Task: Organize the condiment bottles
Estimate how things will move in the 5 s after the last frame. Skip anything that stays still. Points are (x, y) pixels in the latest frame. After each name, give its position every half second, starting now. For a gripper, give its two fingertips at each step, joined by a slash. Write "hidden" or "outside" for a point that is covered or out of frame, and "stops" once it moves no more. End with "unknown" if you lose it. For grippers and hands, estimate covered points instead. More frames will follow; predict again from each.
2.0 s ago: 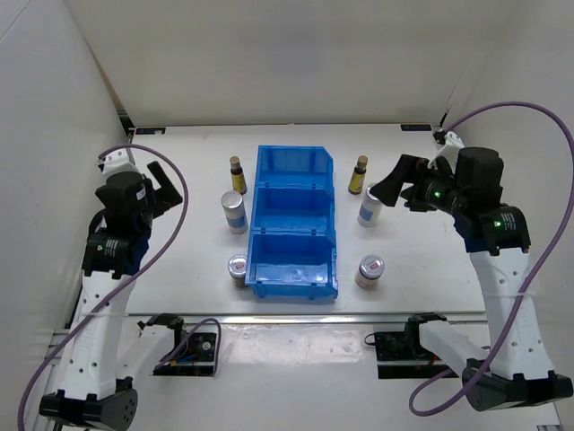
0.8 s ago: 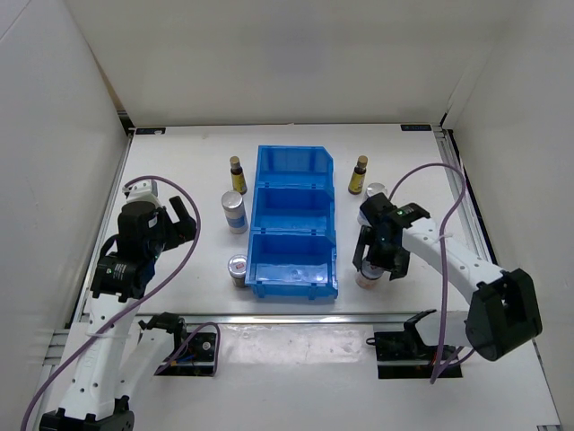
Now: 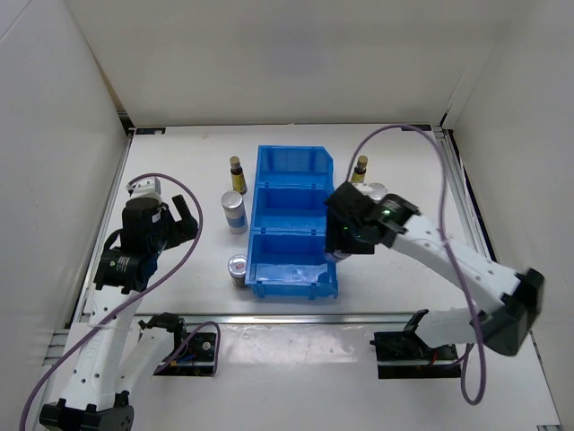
short silver-lidded jar: (341, 246) (316, 264) (317, 266) (322, 265) stops
robot's left gripper: (164, 231)/(195, 222) (167, 231)/(198, 222) (168, 232)/(199, 223) (168, 232)/(199, 223) (169, 232)/(200, 223) (203, 260)/(227, 245) (211, 275)/(235, 257) (222, 272)/(248, 256) (224, 270)/(245, 259) (224, 262)/(233, 258) (219, 268)/(248, 256)
robot's right gripper: (329, 249)/(353, 250) (305, 259)/(327, 258) (307, 265)/(329, 264) (314, 263)/(335, 263) (313, 262)/(345, 261) (318, 240)/(352, 241) (323, 251)/(357, 251) (326, 254)/(361, 253) (330, 256)/(364, 255) stops

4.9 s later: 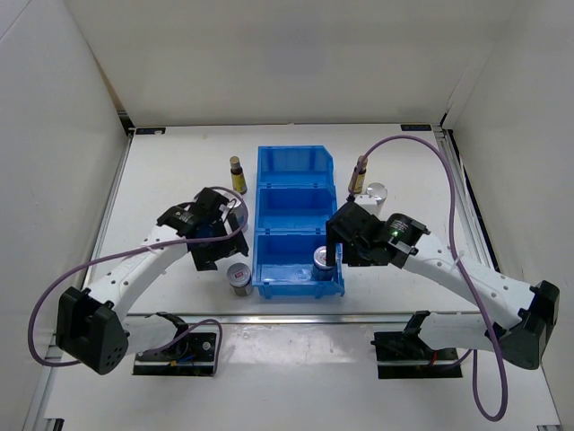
short silver-lidded jar: (240, 279) (240, 279) (240, 279) (236, 278) (234, 233) (279, 251) (284, 264) stops
robot's left gripper: (217, 267)/(246, 255) (225, 275)/(253, 262) (227, 280)/(251, 267) (225, 279)/(247, 268) (221, 232)/(245, 223) (272, 250)/(296, 249) (273, 260)/(297, 259) (269, 256)/(297, 254) (214, 209)/(248, 206) (176, 225)/(210, 220) (178, 225)/(211, 221)
robot's right gripper: (331, 259)/(365, 258) (331, 259)/(365, 259) (332, 261)/(366, 260) (332, 261)/(366, 261) (335, 260)/(369, 261) (336, 261)/(370, 262) (346, 260)/(381, 262) (364, 252)/(399, 256) (370, 206)/(403, 212) (363, 184)/(391, 190) (365, 195)/(385, 199)

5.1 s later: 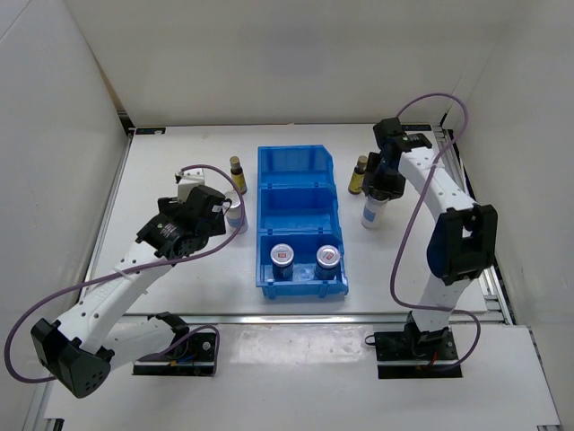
white shaker with blue label: (375, 207) (357, 185) (337, 197) (320, 210) stops
white shaker with blue label: (235, 212) (235, 212) (235, 212) (235, 212) (235, 212) (235, 212) (233, 207) (239, 191) (265, 192) (275, 210) (279, 213)
robot's left gripper: (178, 225)/(211, 221) (178, 225)/(211, 221) (178, 225)/(212, 221) (180, 225)/(213, 222) (202, 209)/(235, 207) (213, 199)/(242, 195) (221, 198)/(241, 195) (223, 167)/(245, 164) (256, 175)/(278, 175) (264, 196)/(284, 197) (258, 170)/(290, 172)
robot's right gripper: (369, 194)/(388, 198) (352, 171)/(373, 175) (316, 199)/(336, 200) (307, 191)/(336, 192) (339, 183)/(373, 187) (347, 229)/(379, 231) (351, 230)/(384, 230) (352, 231)/(385, 232) (353, 236)/(385, 237) (356, 242)/(388, 242) (354, 228)/(388, 230)

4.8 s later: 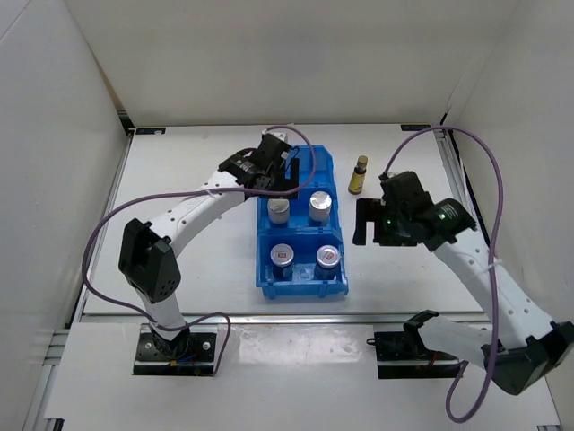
small yellow-labelled bottle: (358, 176) (358, 176) (358, 176) (358, 176) (360, 173) (325, 153) (317, 163) (313, 169) stops
robot's left gripper: (263, 192)/(293, 194) (180, 188)/(215, 186) (181, 199)/(213, 200) (181, 198)/(213, 197) (181, 198)/(213, 197) (181, 198)/(213, 197) (181, 198)/(213, 197) (181, 197)/(213, 197) (196, 172)/(228, 170) (219, 164)/(241, 162) (228, 160)/(242, 158)
robot's right gripper: (355, 240)/(388, 240) (361, 181)/(388, 185) (356, 155)/(375, 159) (359, 162)/(370, 164) (362, 162)/(370, 163) (327, 141)/(336, 141) (315, 167)/(323, 166) (312, 150)/(342, 149) (347, 185)/(381, 187) (342, 223)/(373, 221) (344, 230)/(374, 227)

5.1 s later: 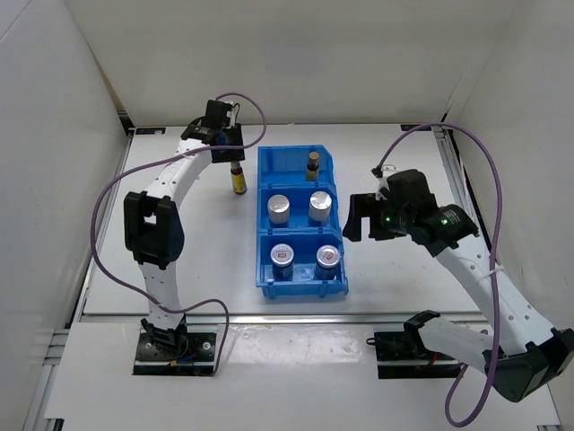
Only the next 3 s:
small yellow-labelled bottle: (238, 176) (238, 177) (251, 146) (268, 162) (276, 171) stops
robot's left gripper: (228, 160)/(242, 159) (231, 165)/(240, 164) (239, 137)/(251, 138) (265, 145)/(276, 146) (272, 166)/(282, 167) (256, 159)/(285, 159) (160, 199)/(195, 191)
robot's right gripper: (344, 232)/(374, 228) (345, 232)/(375, 229) (346, 233)/(376, 229) (347, 236)/(378, 232) (348, 244)/(378, 241) (349, 244)/(380, 242) (372, 236)/(406, 240)

